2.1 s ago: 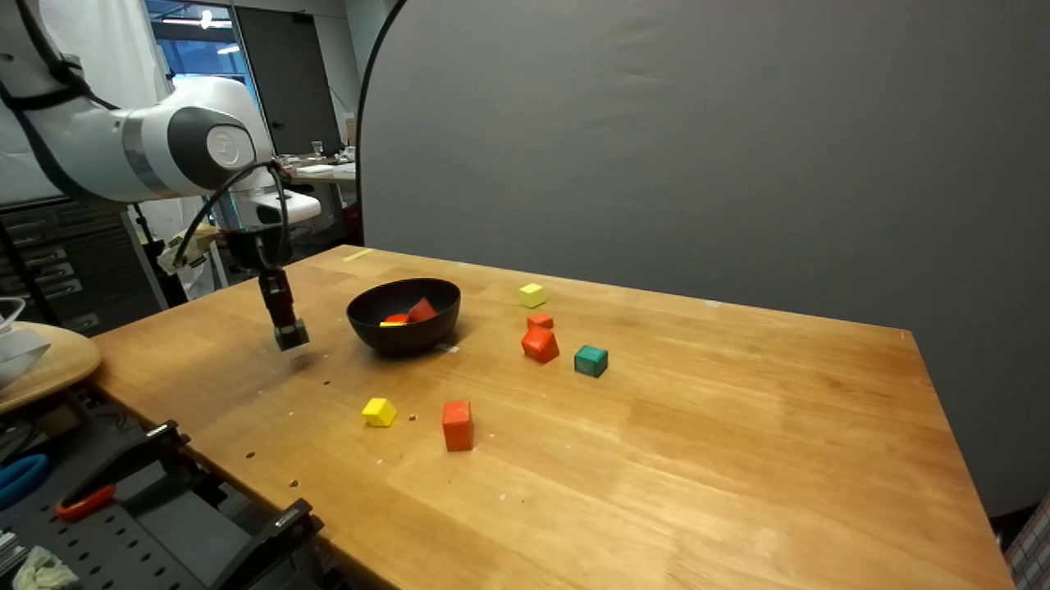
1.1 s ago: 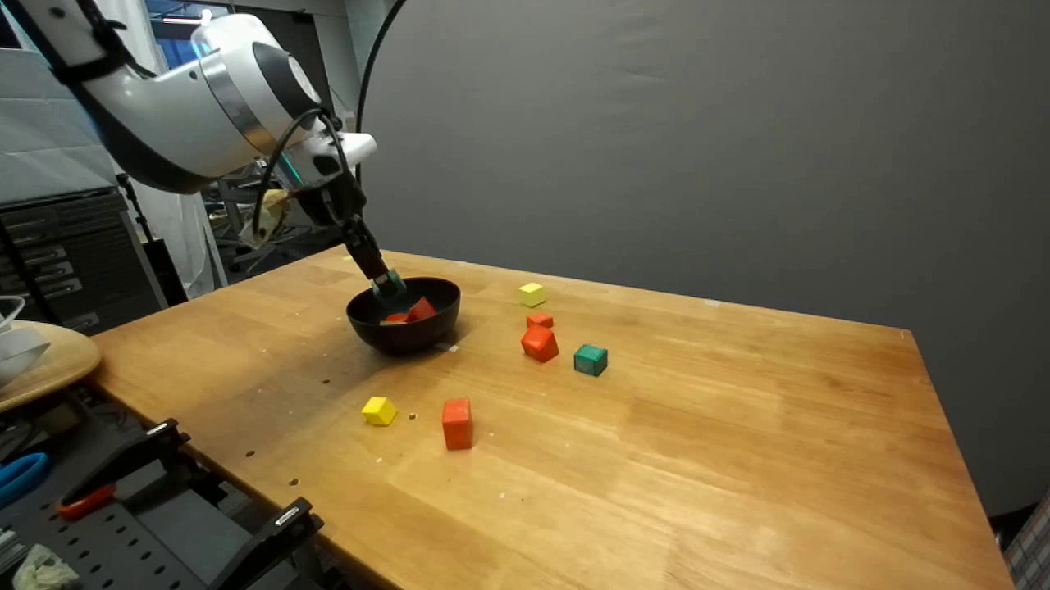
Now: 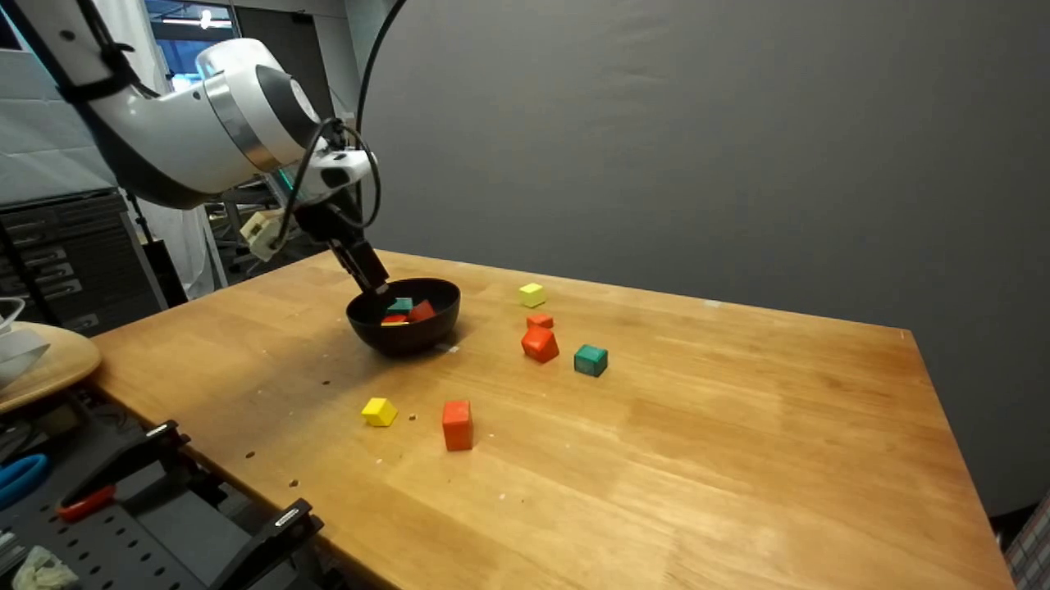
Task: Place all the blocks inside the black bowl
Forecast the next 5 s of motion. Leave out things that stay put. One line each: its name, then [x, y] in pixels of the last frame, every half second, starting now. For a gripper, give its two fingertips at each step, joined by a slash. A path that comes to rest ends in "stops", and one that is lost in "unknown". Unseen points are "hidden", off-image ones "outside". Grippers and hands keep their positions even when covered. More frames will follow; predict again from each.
lime green block: [532, 295] [532, 295] [532, 295] [532, 295] [532, 295] [532, 295] [532, 295] [532, 295] [533, 296] [528, 274] [486, 258]
gripper: [391, 304]/[371, 291] [373, 273]/[333, 269] [373, 260]/[328, 256] [412, 237]/[368, 231] [467, 228]/[427, 222] [528, 247]/[489, 242] [541, 259]/[504, 255] [535, 285]/[505, 275] [539, 298]/[522, 291] [541, 292]/[531, 288] [503, 246]/[492, 244]

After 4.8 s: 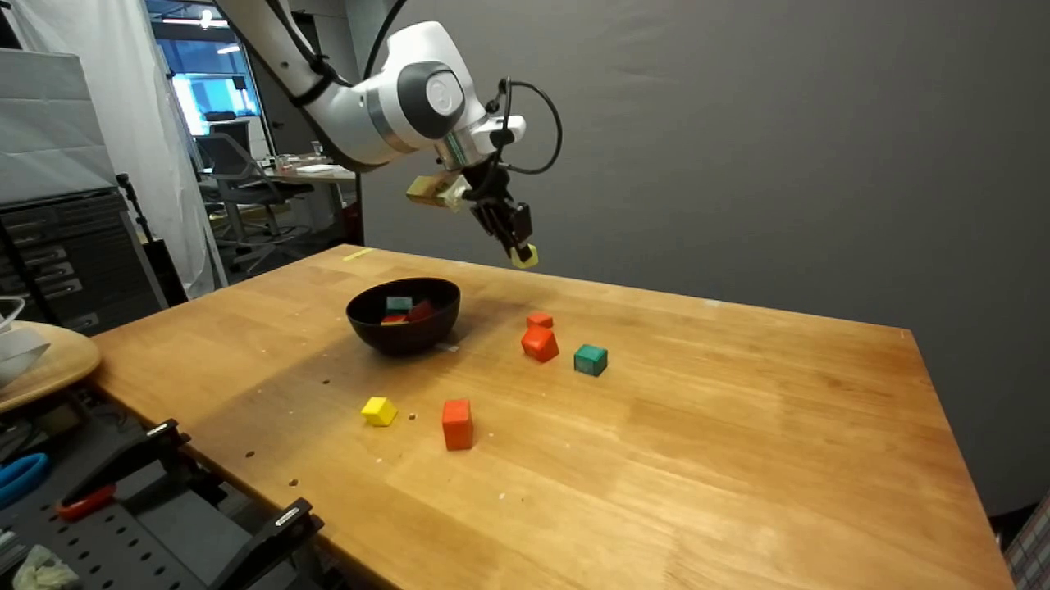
lime green block: [523, 256] [430, 261] [374, 280] [374, 313] stops
red faceted block: [540, 344] [540, 344] [540, 344] [540, 344] [540, 344] [540, 344] [539, 344] [538, 343] [536, 343] [529, 343] [501, 283]
gripper: [528, 259]/[517, 257] [447, 243]/[437, 240] [369, 279]/[358, 266] [458, 253]/[429, 232] [553, 249]/[508, 236] [567, 268]/[516, 265] [563, 298]/[517, 294] [549, 341]/[509, 327] [567, 345]/[536, 332] [552, 358]/[532, 350] [524, 287]/[505, 280]

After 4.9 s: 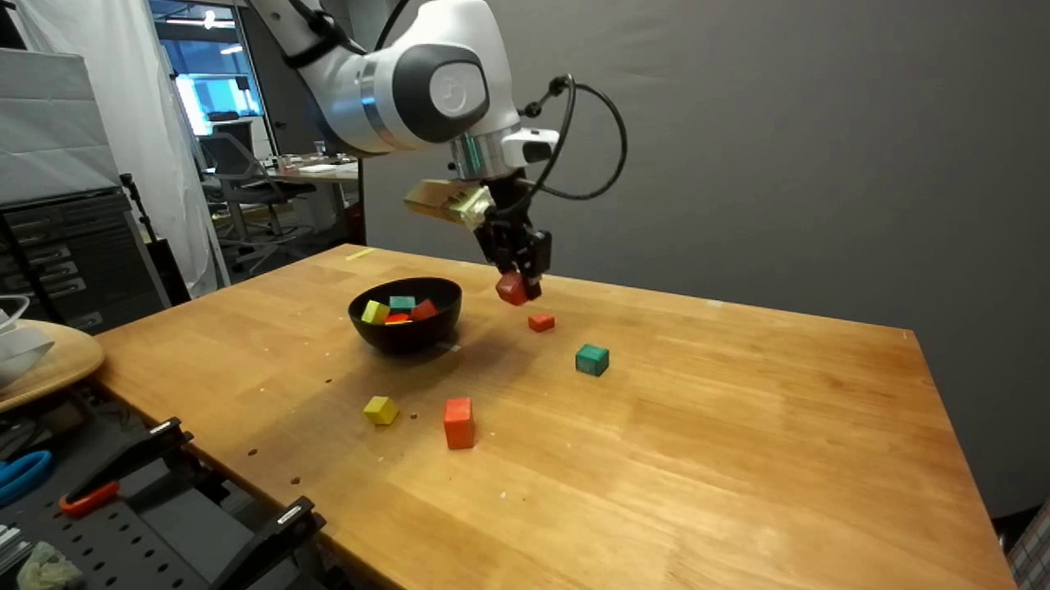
red faceted block: [514, 288] [421, 245] [435, 300] [438, 308] stops
dark teal cube: [591, 361] [591, 361] [591, 361] [591, 361] [591, 361] [591, 361] [591, 361] [589, 360] [584, 326] [517, 264] [429, 244]
gripper: [535, 300]/[516, 294] [438, 252]/[422, 244] [456, 260]/[427, 246] [596, 219]/[544, 216] [594, 260]/[535, 261] [592, 312]/[530, 309] [602, 342]/[544, 334] [620, 362]/[571, 353] [602, 353]/[579, 348] [552, 256]/[532, 254] [438, 251]/[421, 245]

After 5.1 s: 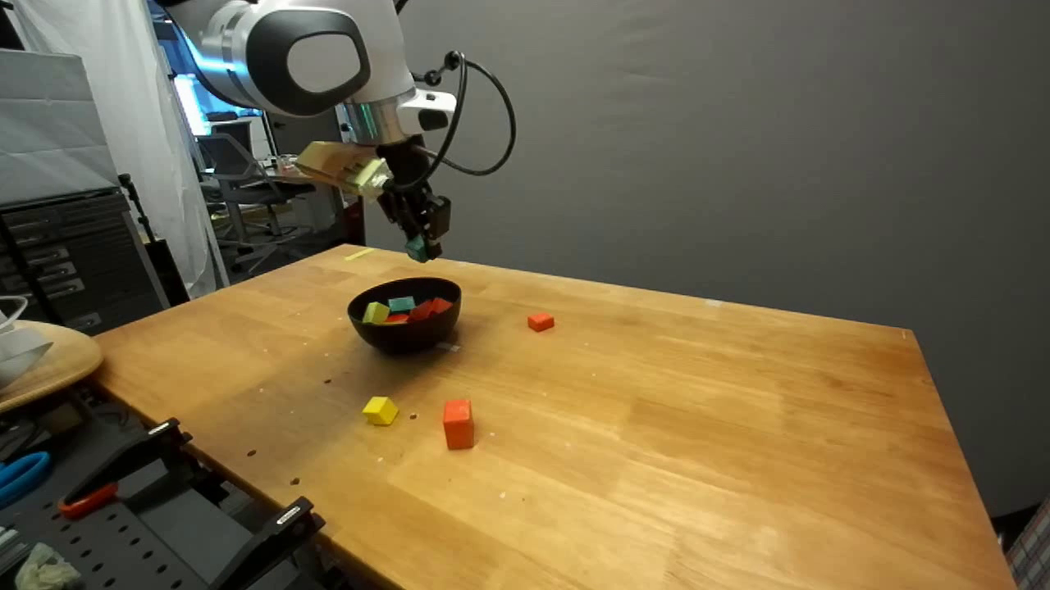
small flat red block: [540, 323] [540, 323] [540, 323] [540, 323] [540, 323] [543, 324] [513, 321] [467, 317] [420, 312] stops
gripper: [436, 257]/[419, 250] [453, 277]/[423, 260] [512, 260]/[475, 244] [543, 287]/[504, 273] [569, 318]/[531, 303] [563, 330]/[541, 321] [568, 316]/[553, 311] [498, 271]/[485, 266] [428, 301]/[410, 288] [440, 308]/[411, 286] [473, 383]/[456, 342]

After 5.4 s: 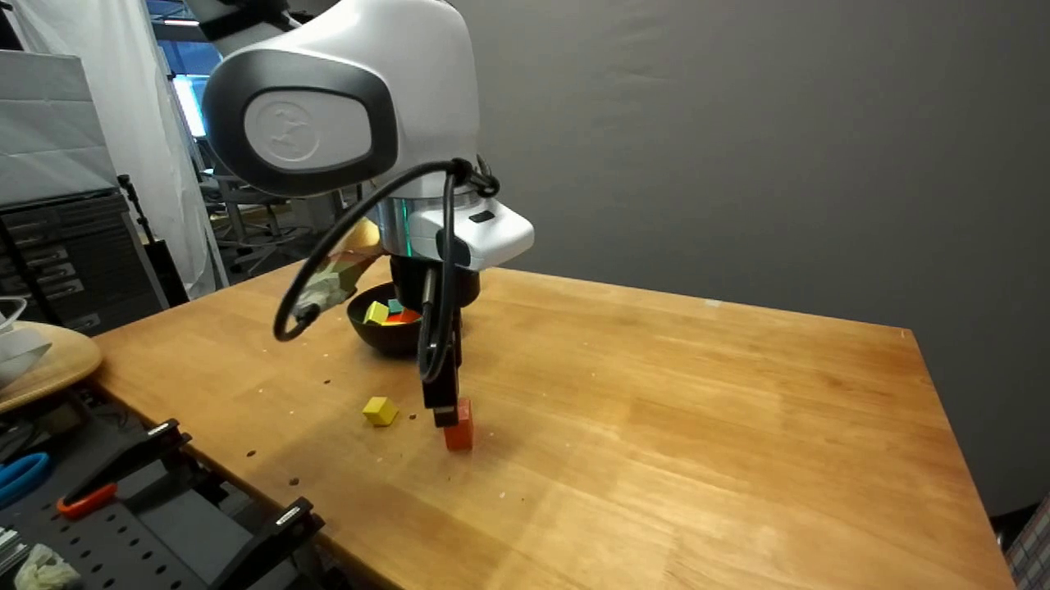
tall red block: [458, 424] [458, 386] [458, 348] [448, 300] [422, 276] [421, 290] [425, 292] [427, 293] [427, 293] hidden hidden
gripper: [451, 424]/[451, 369] [438, 444]/[443, 400] [468, 427]/[466, 403] [450, 318]/[440, 303] [411, 239]/[393, 227] [435, 264]/[404, 239] [461, 365]/[423, 339] [442, 400]/[400, 374] [424, 418]/[379, 391] [415, 432]/[383, 414] [409, 427]/[397, 421]

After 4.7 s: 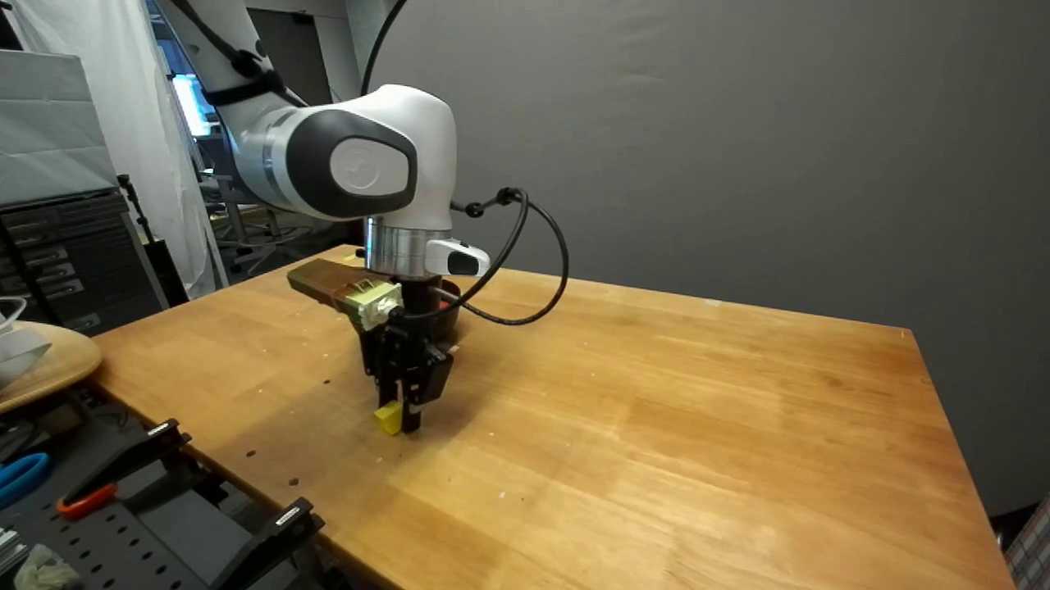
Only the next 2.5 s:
yellow cube: [390, 418] [403, 403] [424, 337] [445, 268] [432, 283] [416, 304]
gripper: [413, 430]/[389, 416] [413, 419]/[402, 413] [440, 329]/[429, 326] [461, 272]/[450, 272] [428, 267]/[418, 267] [441, 267]/[410, 261]

